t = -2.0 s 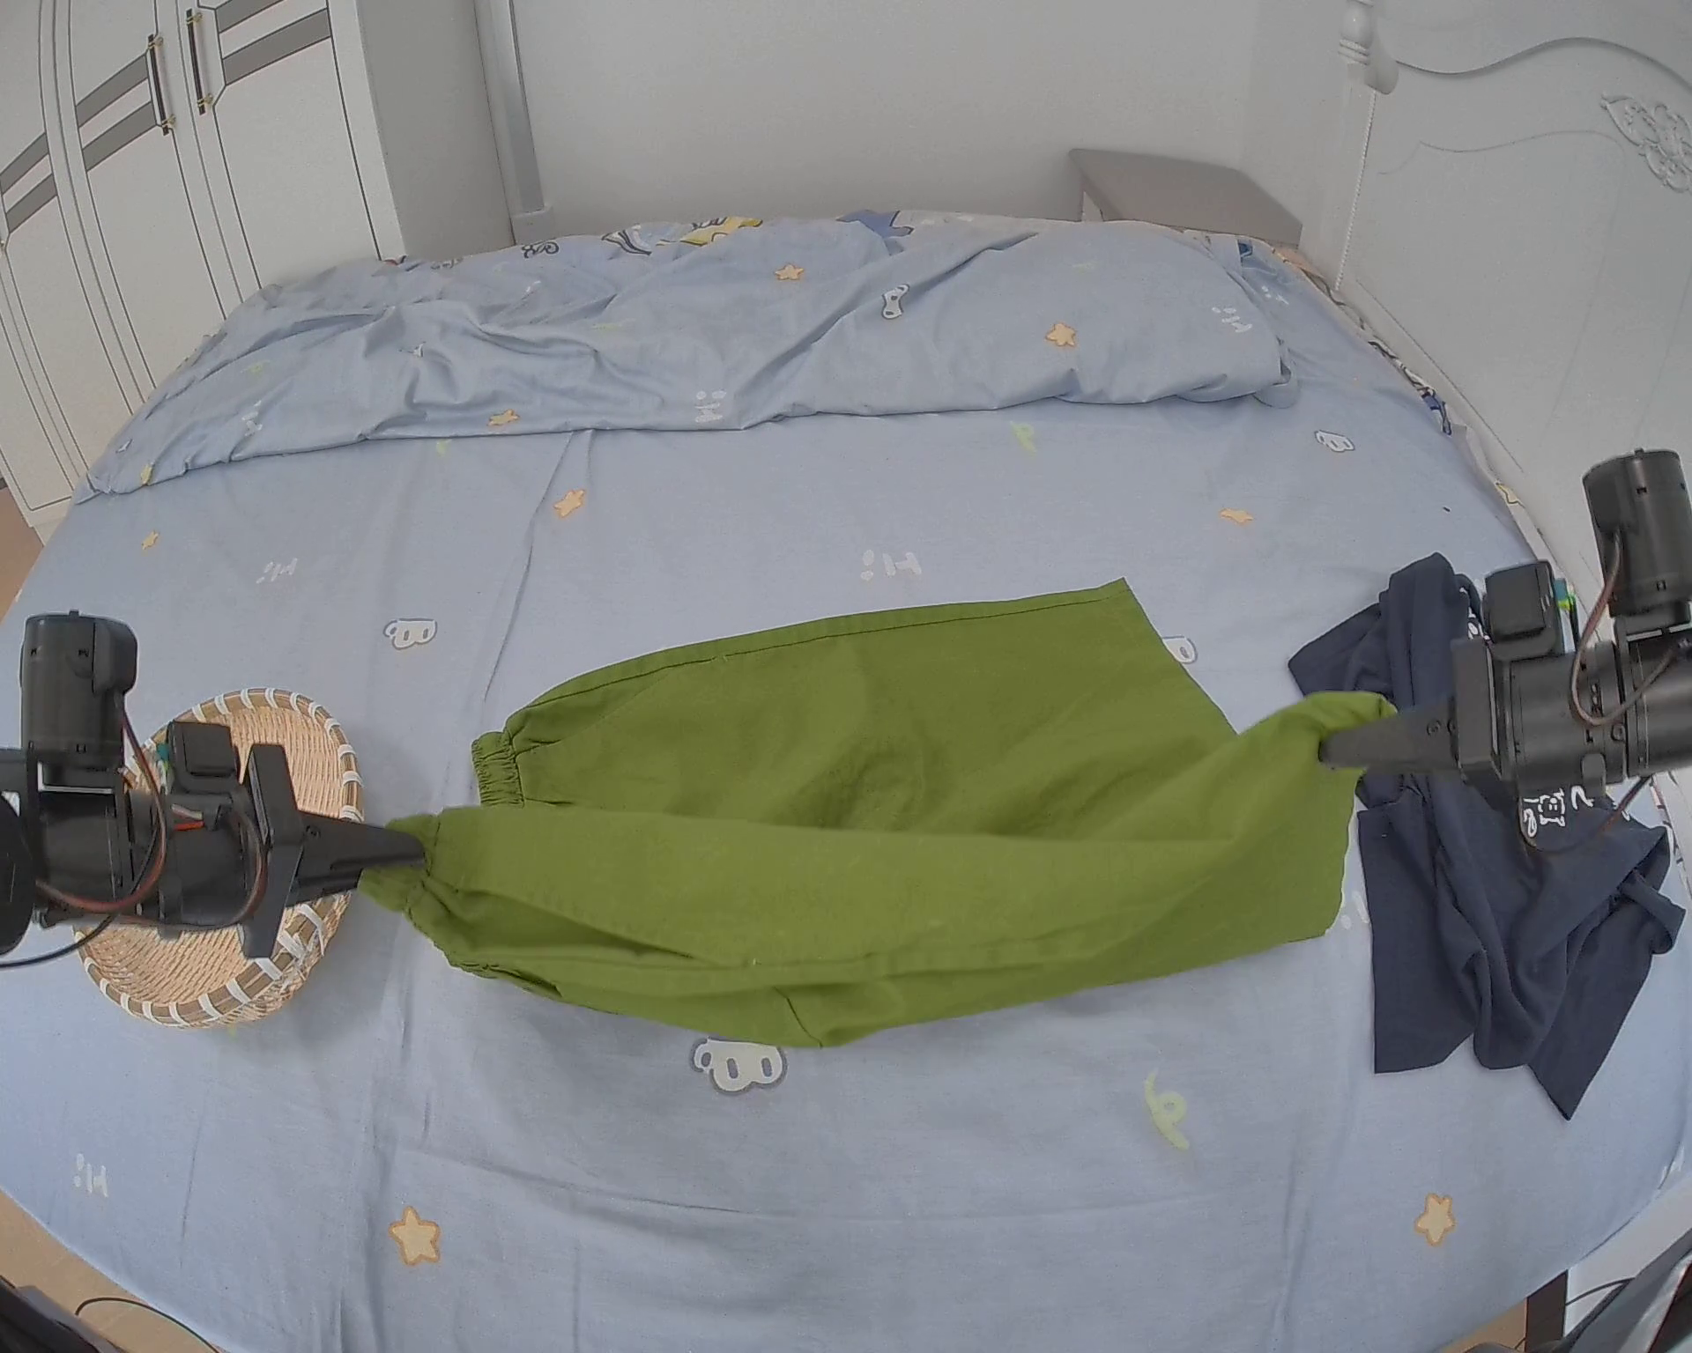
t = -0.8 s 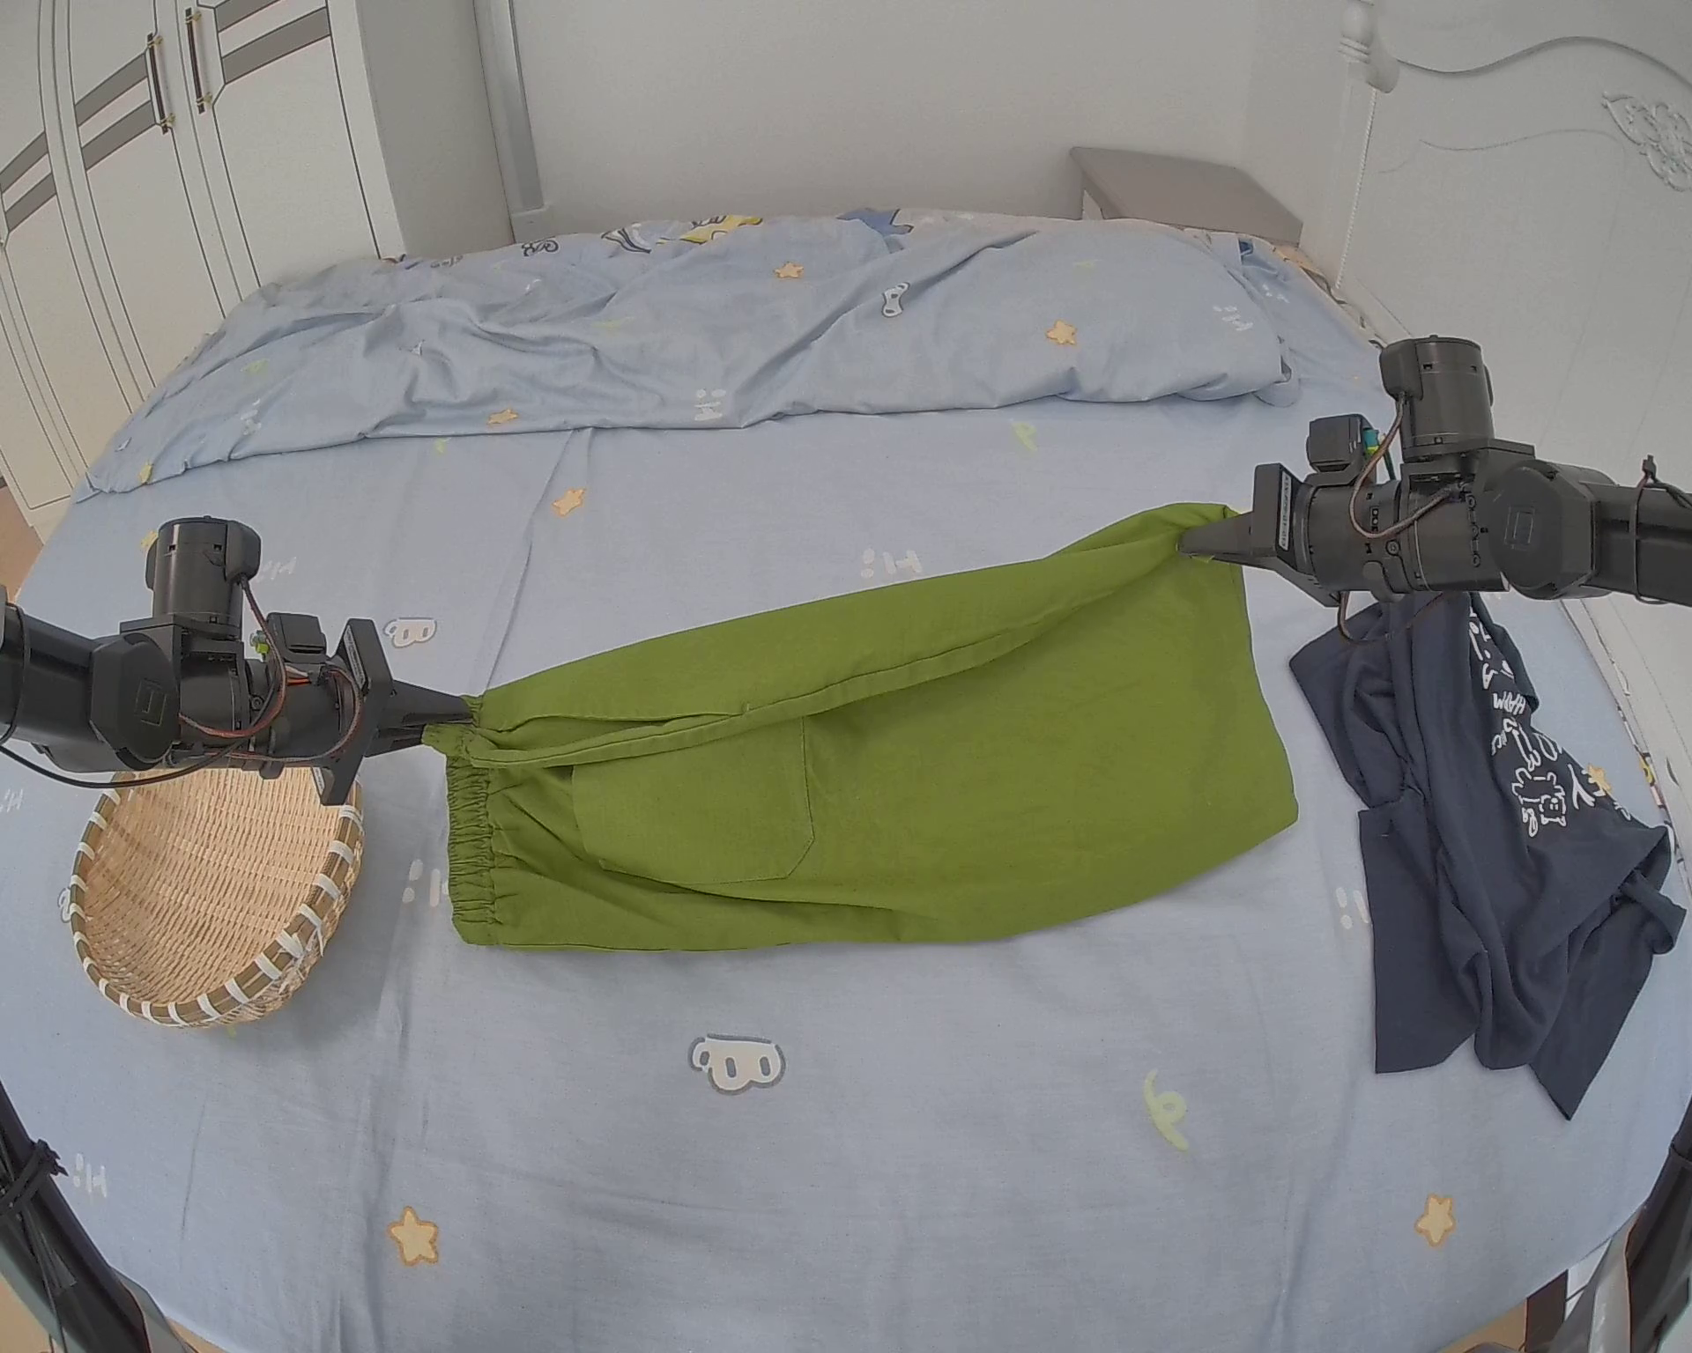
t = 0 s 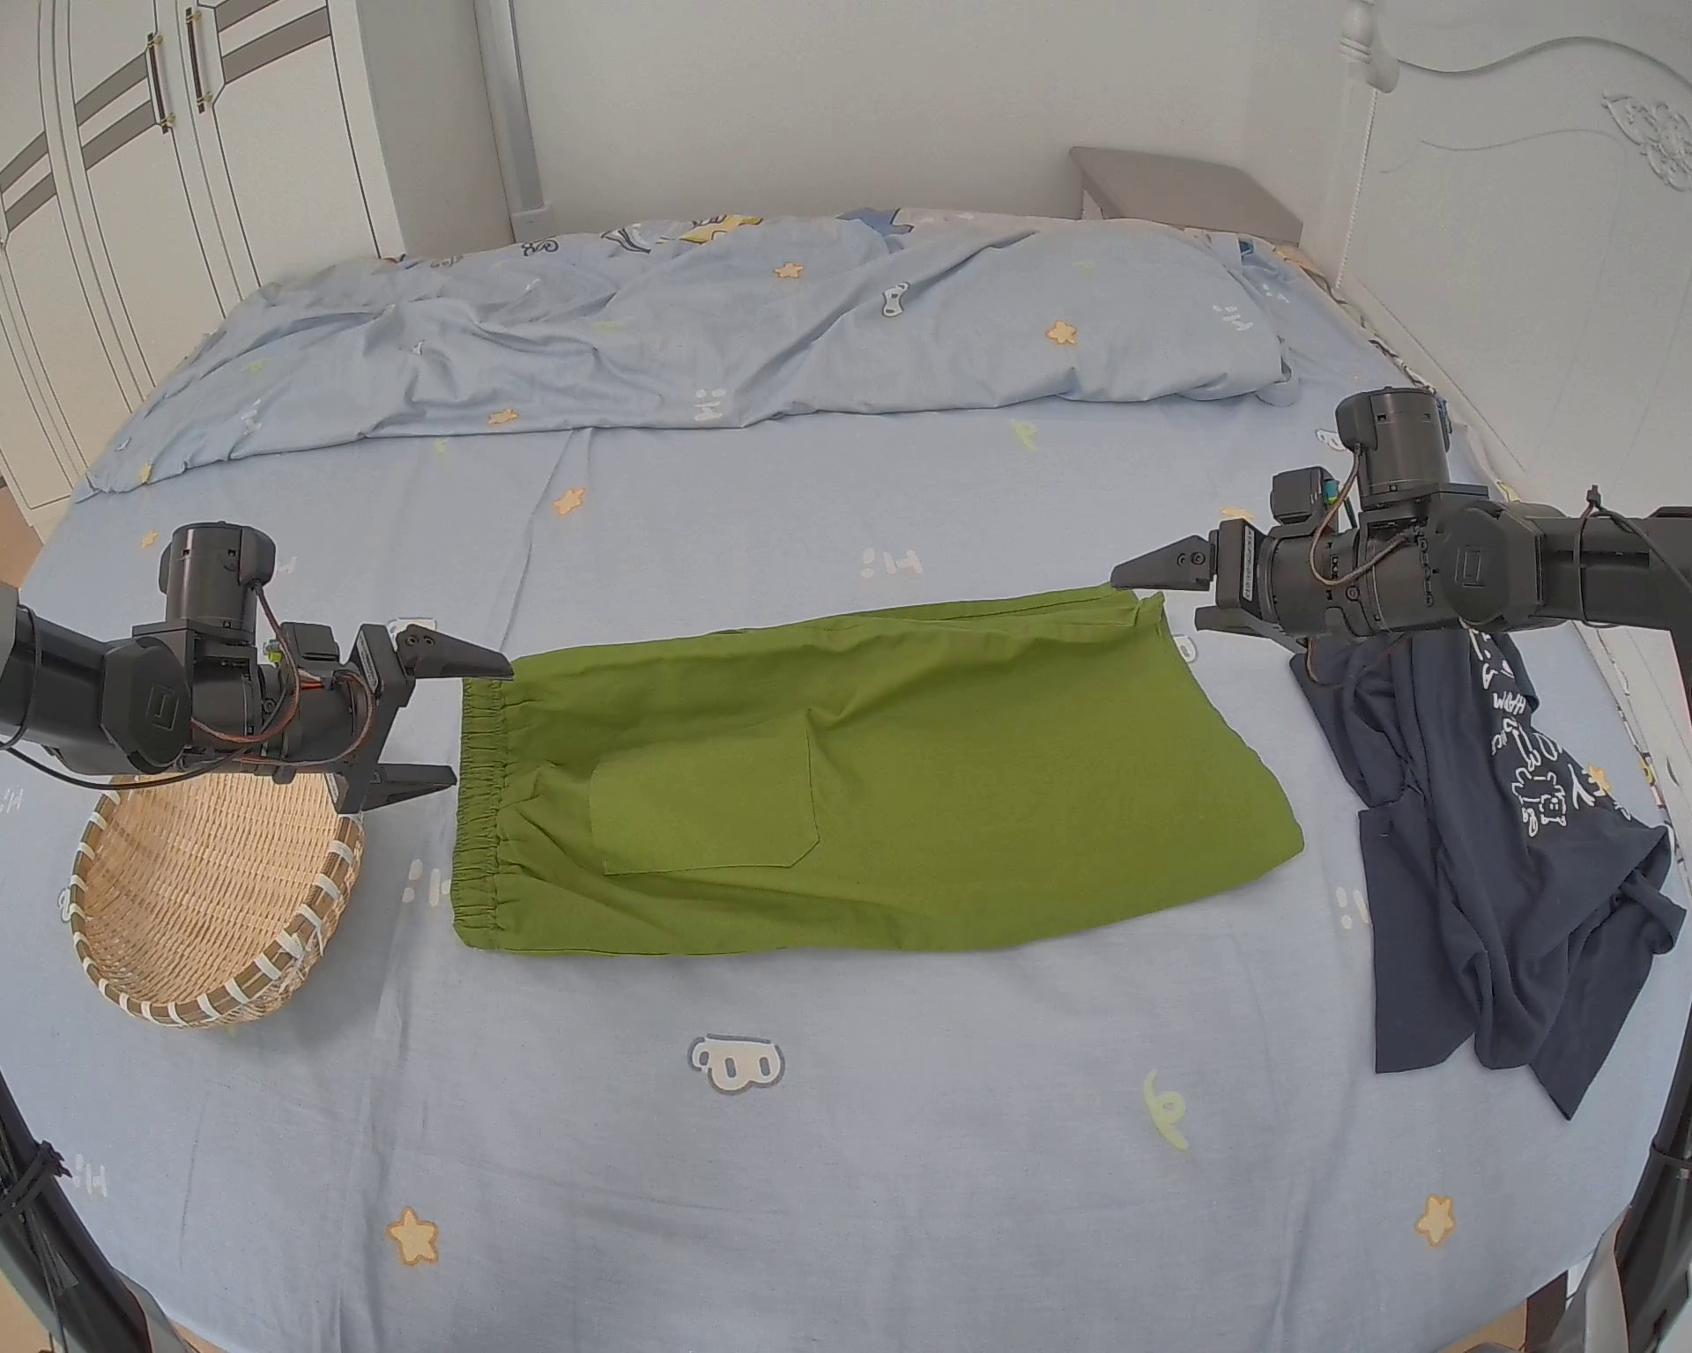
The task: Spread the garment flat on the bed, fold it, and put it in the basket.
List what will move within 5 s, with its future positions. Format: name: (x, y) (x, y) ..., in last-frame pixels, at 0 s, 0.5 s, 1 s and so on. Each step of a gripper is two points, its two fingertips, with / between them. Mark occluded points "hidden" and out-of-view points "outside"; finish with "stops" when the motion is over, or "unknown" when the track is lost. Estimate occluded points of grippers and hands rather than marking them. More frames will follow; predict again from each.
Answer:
robot's left gripper: (447, 766)/(498, 663) (526, 689)/(577, 581) (512, 665)/(555, 560) (494, 704)/(539, 588) (442, 843)/(504, 776) (455, 862)/(518, 801) (487, 863)/(550, 802) (527, 823)/(534, 812) (512, 795)/(520, 781) (505, 777)/(512, 762) (507, 778)/(514, 763)
robot's right gripper: (1109, 585)/(1189, 622) (1116, 620)/(1197, 657) (1143, 625)/(1222, 659) (1173, 646)/(1247, 690) (1181, 642)/(1254, 689) (1175, 646)/(1248, 691) (1171, 651)/(1244, 695) (1169, 651)/(1242, 695) (1190, 674)/(1264, 719) (1203, 753)/(1267, 797) (1177, 772)/(1223, 826)

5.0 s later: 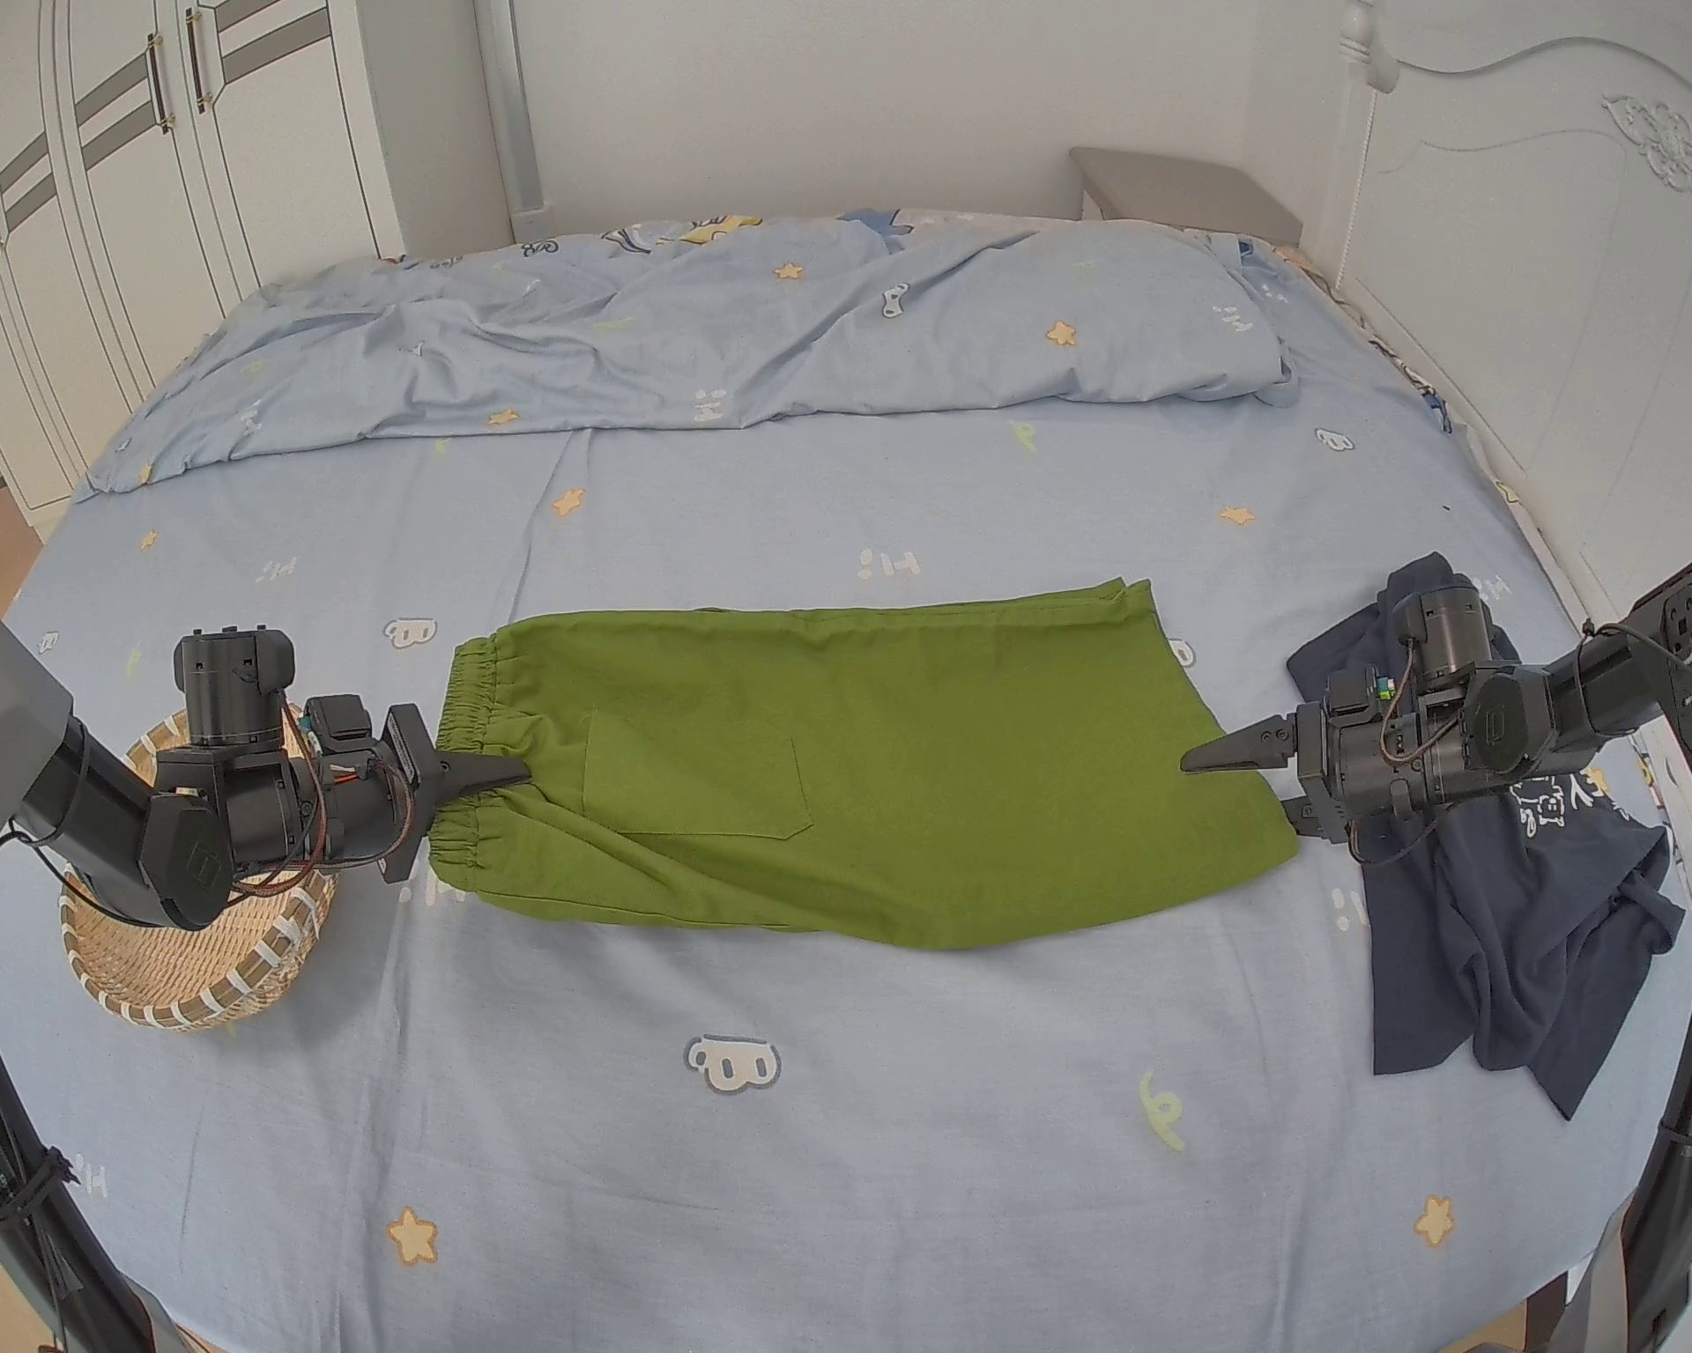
green shorts: (862, 766) (864, 774) (866, 782) (874, 839) (878, 981) (868, 1123) (812, 1122) (742, 1113) (724, 1091) (804, 1075) (917, 1092)
robot's left gripper: (507, 778)/(514, 763) (508, 779)/(515, 764) (507, 790)/(514, 775) (480, 814)/(487, 797) (456, 1001)/(464, 988) (435, 1121)/(444, 1111) (376, 1110)/(384, 1101) (278, 1049)/(288, 1044) (318, 971)/(332, 975) (547, 936)/(568, 950) (881, 1052)/(911, 1069)
robot's right gripper: (1177, 772)/(1223, 826) (1207, 777)/(1220, 803) (1215, 794)/(1218, 800) (1259, 795)/(1262, 802) (1292, 1065)/(1295, 1068) (1293, 1164)/(1302, 1168) (1303, 1100)/(1333, 1116) (1359, 863)/(1388, 896) (1373, 832)/(1399, 863) stops

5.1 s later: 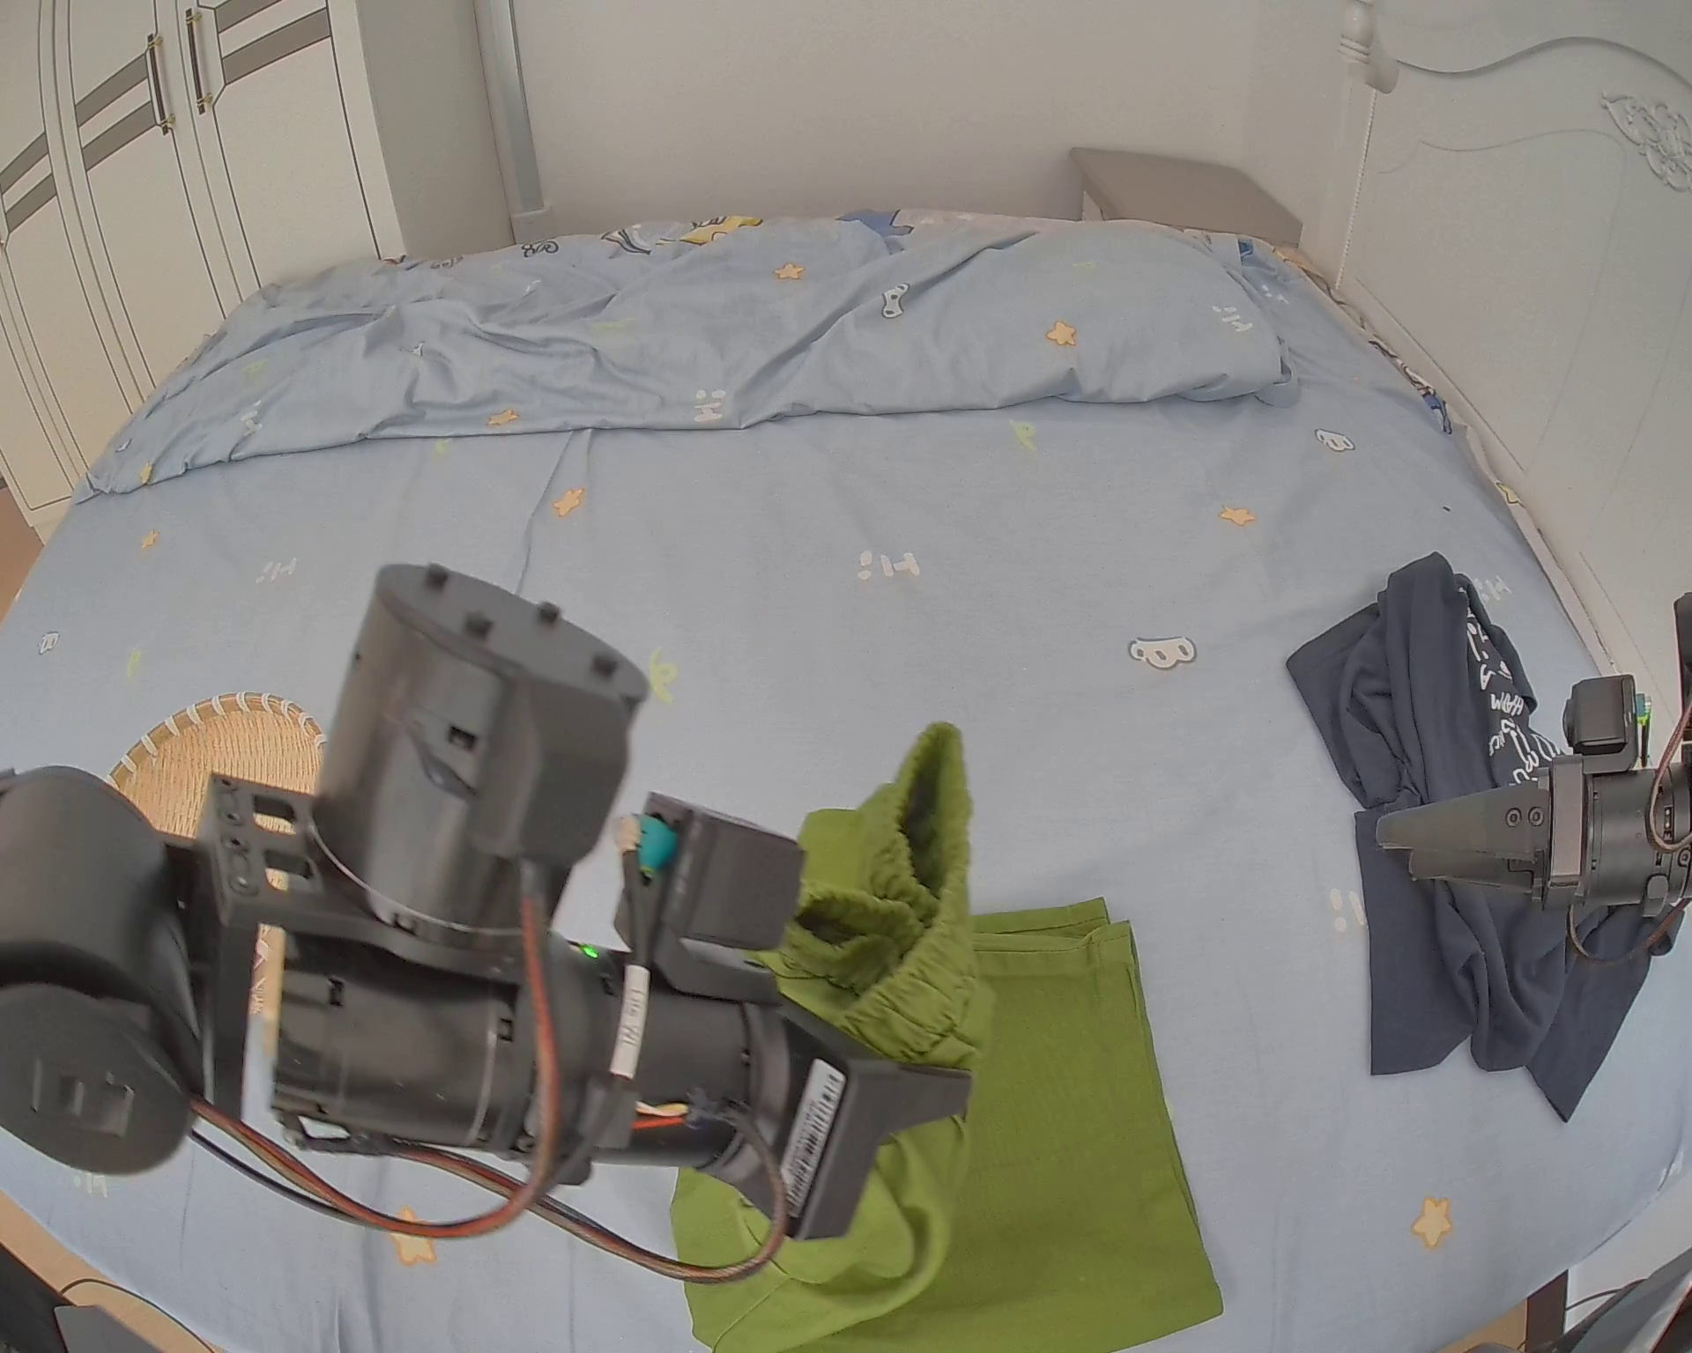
green shorts: (939, 1097) (965, 1123) (969, 1133) (970, 1136) (970, 1136) (944, 1121) (900, 1096) (856, 1070) (759, 955) (703, 919) (693, 920)
robot's left gripper: (924, 1054)/(955, 1071) (1070, 1136)/(1105, 1155) (1135, 1090)/(1341, 1118) (769, 977)/(884, 902) (700, 1128)/(780, 1101) (824, 1157)/(916, 1127) (868, 1170)/(880, 1165) (771, 1043)/(780, 1036) (690, 897)/(698, 890) (641, 844)/(649, 836) (643, 838)/(651, 830)
robot's right gripper: (1375, 835)/(1406, 863) (1372, 843)/(1404, 870) (1367, 849)/(1400, 877) (1364, 855)/(1396, 880) (1371, 873)/(1396, 889) (1371, 878)/(1395, 890) (1369, 881)/(1393, 893) (1376, 799)/(1402, 820) (1361, 780)/(1391, 807) (1350, 792)/(1381, 815) (1349, 798)/(1379, 820)

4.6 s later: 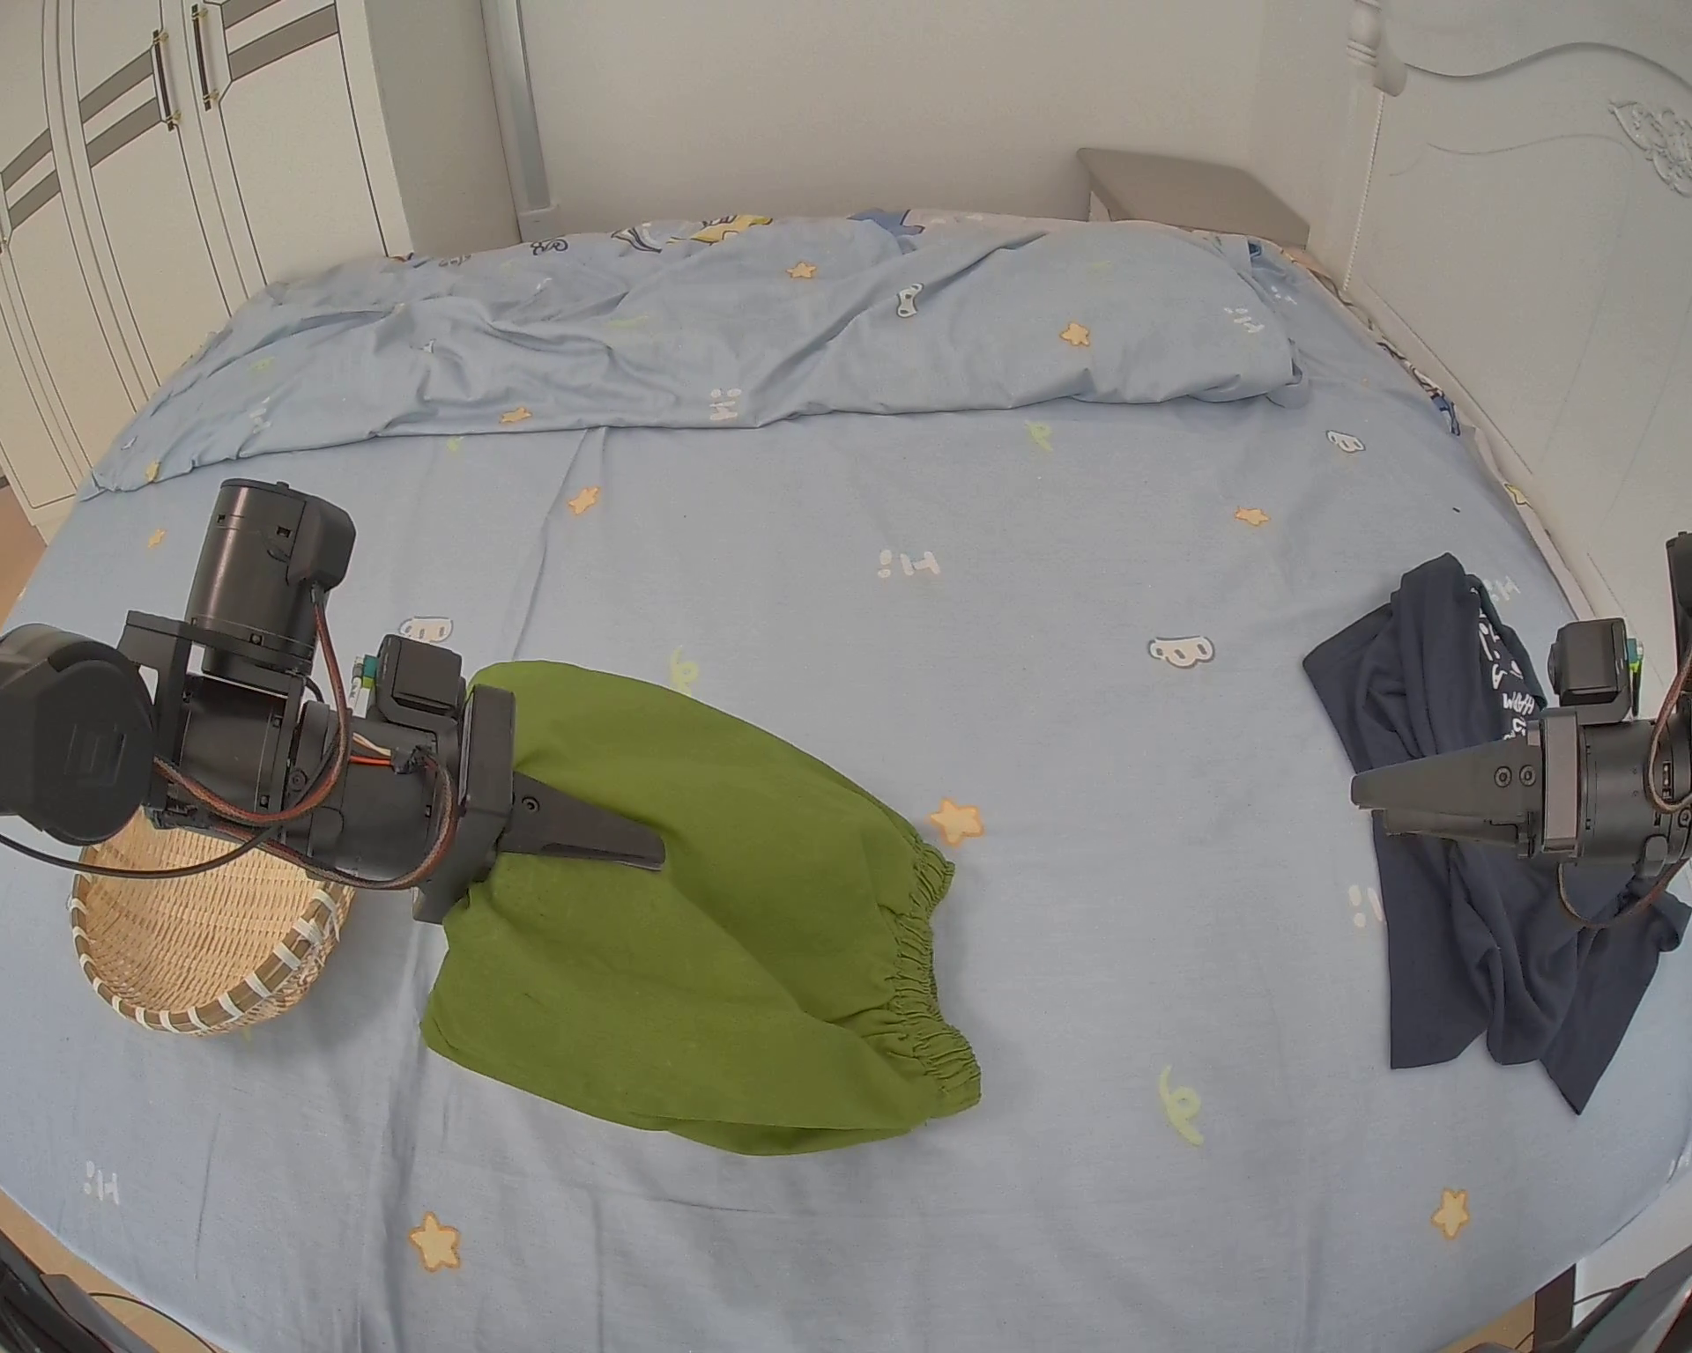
green shorts: (693, 914) (693, 921) (704, 920) (732, 869) (471, 658) (439, 835) (444, 852) stops
robot's left gripper: (642, 840)/(650, 832) (643, 840)/(651, 832) (686, 884)/(694, 880) (702, 747)/(711, 742) (404, 519)/(408, 511) (339, 779)/(344, 772) (344, 884)/(350, 879) (336, 923)/(409, 867) (219, 894)/(317, 845) (142, 900)/(249, 866) (30, 1135)/(102, 1146)
robot's right gripper: (1349, 794)/(1379, 817) (1348, 798)/(1378, 820) (1346, 801)/(1376, 822) (1343, 802)/(1376, 822) (1341, 807)/(1374, 825) (1330, 829)/(1363, 842) (1331, 842)/(1361, 851) (1322, 858)/(1353, 861) (1322, 858)/(1353, 862) (1364, 953)/(1425, 903) (1486, 1199)/(1557, 1095)

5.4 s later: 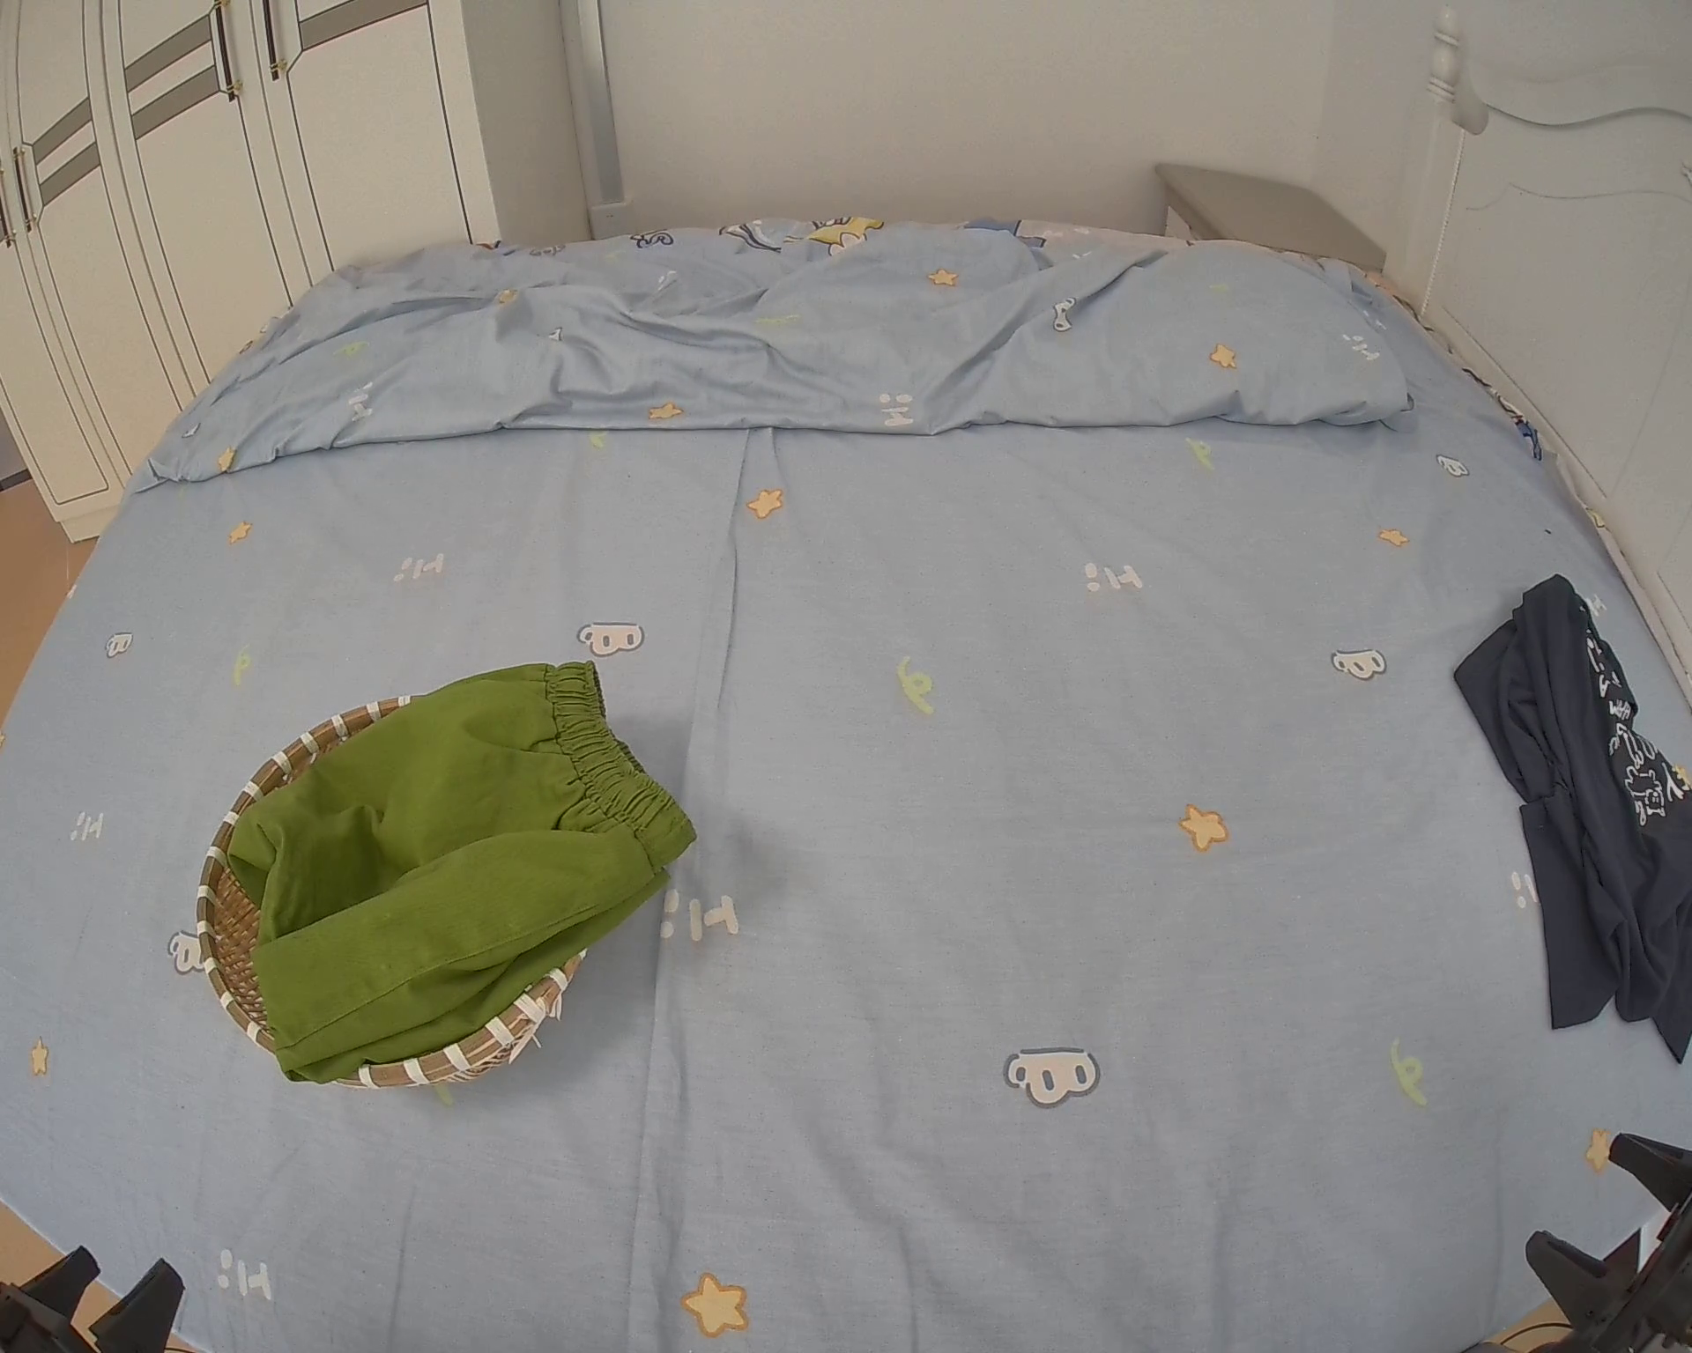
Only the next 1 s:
robot's left gripper: (83, 1240)/(160, 1257) (36, 1108)/(136, 1159) (73, 1132)/(195, 1200)
robot's right gripper: (1523, 1243)/(1604, 1147) (1582, 1164)/(1672, 1081) (1595, 1131)/(1684, 1069)

